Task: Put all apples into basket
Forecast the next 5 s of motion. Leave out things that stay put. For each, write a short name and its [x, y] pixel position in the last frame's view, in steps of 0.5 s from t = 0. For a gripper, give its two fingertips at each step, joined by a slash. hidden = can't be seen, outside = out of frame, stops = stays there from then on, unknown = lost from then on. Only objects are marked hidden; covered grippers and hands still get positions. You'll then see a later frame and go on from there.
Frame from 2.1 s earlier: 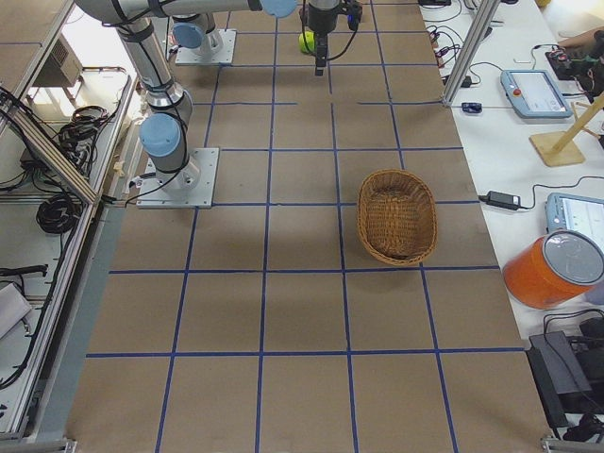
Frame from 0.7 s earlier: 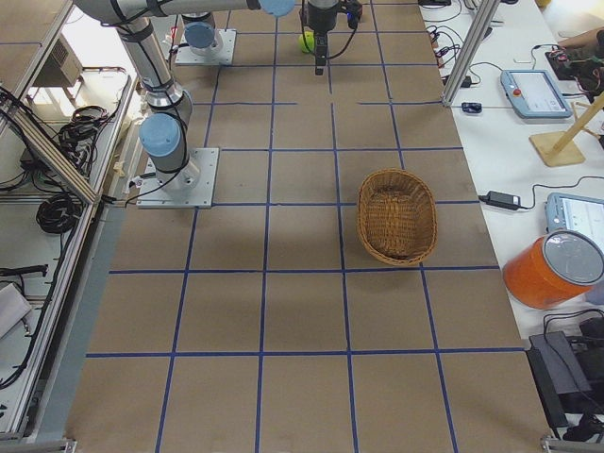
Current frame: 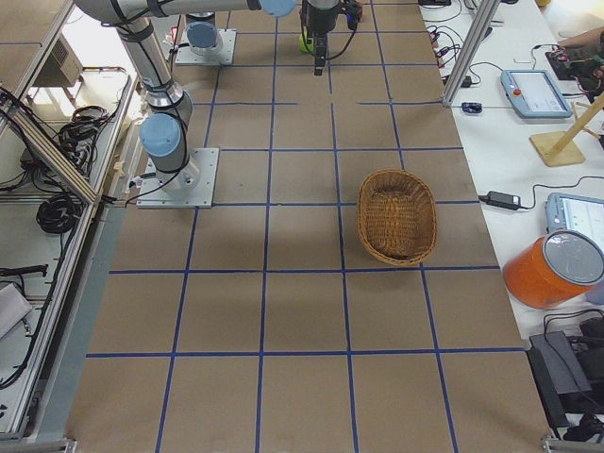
green apple: [308, 42] [308, 42] [314, 57] [322, 74] [330, 91] [331, 92] stops
robot's left gripper: [310, 32]/[310, 44] [310, 37]/[310, 48] [320, 39]/[323, 47] [328, 63]/[333, 72] [331, 86]/[337, 96] [335, 75]/[344, 85] [337, 39]/[343, 50] [333, 8]/[336, 22] outside/[325, 11] outside/[314, 9] [312, 7]/[313, 17]
robot's right gripper: [317, 56]/[318, 75] [317, 57]/[318, 75] [317, 57]/[318, 75] [317, 56]/[318, 75] [320, 60]/[320, 79] [323, 75]/[323, 94] [333, 74]/[334, 92] [337, 71]/[334, 87] [334, 72]/[331, 88] [331, 82]/[328, 97] [332, 88]/[329, 102]

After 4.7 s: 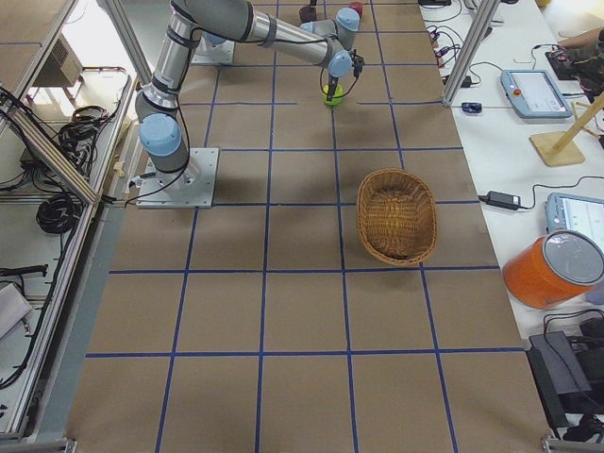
green apple: [332, 94] [337, 93] [347, 109] [371, 169] [394, 228] [396, 241] [396, 246] stops
dark purple apple: [309, 14] [309, 14] [312, 17] [323, 27] [334, 37] [329, 74] [327, 91] stops
robot's left gripper: [312, 1]/[312, 12] [312, 10]/[313, 20] [311, 14]/[312, 22] [324, 10]/[327, 17] [334, 33]/[341, 41] [329, 77]/[337, 86] [328, 80]/[338, 90] [337, 40]/[346, 50] outside/[352, 10] outside/[355, 3] [359, 2]/[356, 13]
robot's right gripper: [331, 86]/[328, 100] [334, 87]/[331, 100] [356, 102]/[352, 116] [377, 161]/[377, 177] [389, 220]/[393, 238] [388, 235]/[393, 254] [382, 196]/[389, 217] [364, 117]/[368, 138] [338, 78]/[345, 96] [323, 76]/[330, 92] [319, 79]/[326, 96]

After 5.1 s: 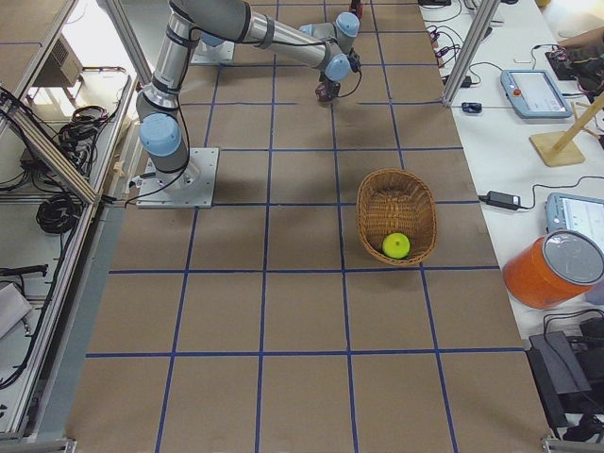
dark purple apple: [327, 92] [340, 110] [354, 129] [368, 152] [381, 196] [389, 223] stops
red apple: [355, 11] [352, 13] [348, 15] [344, 23] [332, 64] [325, 91] [325, 97] stops
robot's left gripper: [358, 5]/[355, 15] [357, 9]/[354, 18] [354, 5]/[352, 13] [344, 18]/[345, 27] [330, 59]/[334, 70] [323, 89]/[328, 100] [327, 68]/[332, 82] [319, 15]/[321, 28] outside outside outside
robot's right gripper: [321, 81]/[327, 98] [328, 85]/[332, 100] [343, 86]/[346, 99] [371, 148]/[374, 162] [388, 206]/[394, 222] [390, 214]/[398, 234] [388, 181]/[397, 201] [368, 119]/[375, 138] [343, 89]/[349, 107] [328, 76]/[333, 95] [320, 84]/[324, 102]

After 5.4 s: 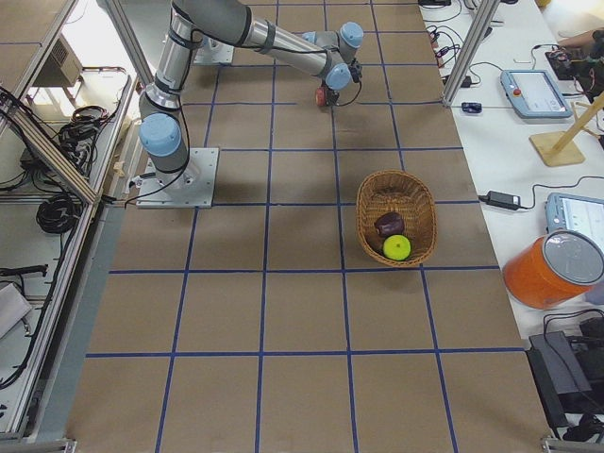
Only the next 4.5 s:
red apple: [325, 97] [345, 114] [365, 130] [383, 169] [396, 192] [404, 201] [411, 209] stops
robot's right gripper: [322, 89]/[326, 105] [339, 89]/[342, 103] [369, 132]/[369, 148] [387, 174]/[389, 190] [391, 181]/[393, 200] [389, 168]/[391, 189] [362, 107]/[365, 127] [321, 67]/[323, 86] [312, 71]/[312, 90] [311, 71]/[310, 90]

